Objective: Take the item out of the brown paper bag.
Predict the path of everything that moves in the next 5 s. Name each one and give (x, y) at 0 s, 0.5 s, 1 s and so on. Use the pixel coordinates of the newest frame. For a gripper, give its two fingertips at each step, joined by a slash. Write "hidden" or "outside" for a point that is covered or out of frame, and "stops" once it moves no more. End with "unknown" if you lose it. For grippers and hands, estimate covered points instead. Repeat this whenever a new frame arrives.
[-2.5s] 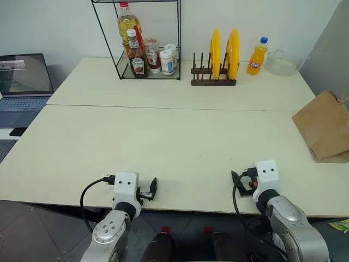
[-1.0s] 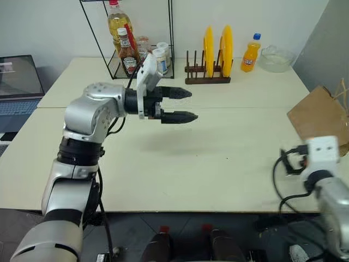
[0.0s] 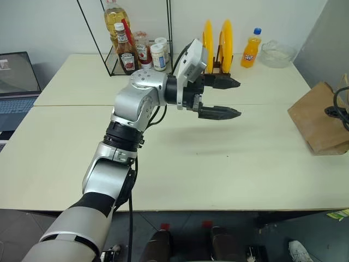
brown paper bag: (322, 120) (322, 120) (316, 118) (300, 115) (226, 99) (171, 108) (169, 115) (170, 117) (169, 119) (166, 124) (162, 136)
left gripper: (240, 84)/(242, 114) (242, 90)/(242, 120) (241, 91)/(241, 121) (236, 91)/(236, 120) (185, 105)/(191, 127) (139, 123)/(159, 136) (127, 111)/(148, 123) (116, 93)/(136, 106) (120, 74)/(138, 89) (148, 91)/(157, 110) (147, 125)/(143, 147)
right gripper: (324, 111)/(335, 104) (326, 114)/(332, 111) (327, 113)/(329, 111) (316, 110)/(317, 109) (238, 91)/(239, 88) (180, 97)/(181, 95) (188, 105)/(193, 97) (204, 109)/(213, 92) (203, 122)/(217, 103) (206, 124)/(226, 107) (206, 139)/(221, 119)

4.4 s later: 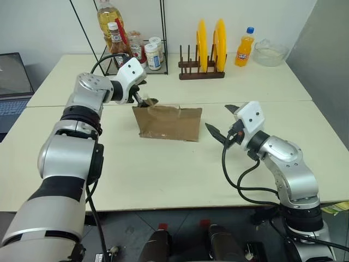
brown paper bag: (168, 123) (162, 133) (162, 148) (162, 154) stops
left gripper: (147, 82)/(159, 101) (149, 120)/(146, 141) (142, 147)/(131, 172) (146, 161)/(135, 185) (162, 161)/(157, 175) (148, 168)/(138, 188) (164, 166)/(155, 188) (170, 146)/(170, 148) (172, 156)/(171, 166) (180, 163)/(176, 175) (181, 152)/(180, 158)
right gripper: (205, 123)/(224, 106) (207, 135)/(224, 116) (202, 155)/(212, 132) (202, 169)/(208, 144) (207, 181)/(212, 156) (208, 180)/(213, 155) (206, 181)/(211, 156) (206, 187)/(207, 161) (203, 185)/(203, 159) (201, 184)/(202, 158) (199, 189)/(197, 163)

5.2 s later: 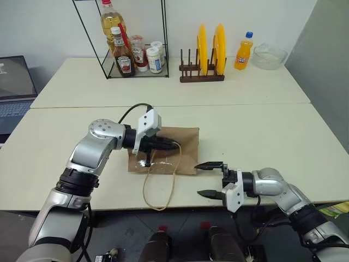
brown paper bag: (164, 151) (163, 144) (163, 142) (164, 142) (164, 142) (165, 142) (168, 142) (170, 138) stops
left gripper: (180, 144)/(179, 146) (181, 133)/(181, 135) (182, 129)/(181, 131) (183, 129)/(182, 131) (183, 128)/(183, 130) (182, 127)/(181, 129) (182, 123)/(181, 125) (182, 107)/(182, 109) (181, 100)/(181, 101) (181, 95)/(180, 97) (179, 90)/(179, 92)
right gripper: (197, 192)/(194, 167) (181, 197)/(175, 175) (171, 202)/(162, 181) (171, 213)/(158, 187) (170, 220)/(155, 193) (175, 214)/(167, 201) (178, 207)/(176, 204) (178, 206)/(176, 204) (177, 206)/(175, 204) (176, 206)/(174, 203) (177, 188)/(175, 178)

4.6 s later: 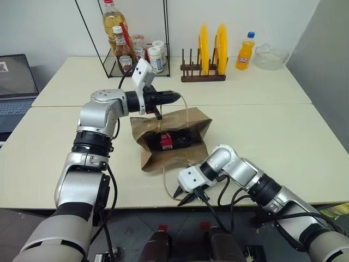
cola bottle with red cap: (168, 140) (168, 140) (168, 139) (168, 140) (167, 140) (168, 140) (169, 141) (172, 142) (189, 137) (228, 126) (263, 121)
left gripper: (181, 95)/(180, 97) (179, 89)/(179, 91) (178, 83)/(177, 85) (178, 81)/(177, 83) (178, 83)/(178, 85) (180, 83)/(180, 85) stops
right gripper: (178, 206)/(173, 198) (176, 184)/(175, 173) (175, 163)/(178, 148) (165, 146)/(171, 132) (160, 145)/(162, 130) (166, 149)/(163, 132) (170, 151)/(168, 134) (178, 151)/(177, 134) (196, 152)/(199, 130) (230, 143)/(241, 121) (259, 134)/(274, 119)

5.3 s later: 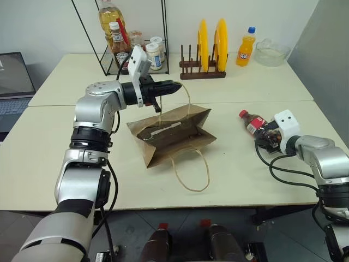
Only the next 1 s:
brown paper bag: (171, 135) (172, 134) (167, 122)
left gripper: (182, 85)/(182, 86) (162, 76)/(170, 86) (125, 83)/(143, 94)
right gripper: (256, 141)/(269, 125) (232, 129)/(257, 116) (228, 129)/(255, 118)

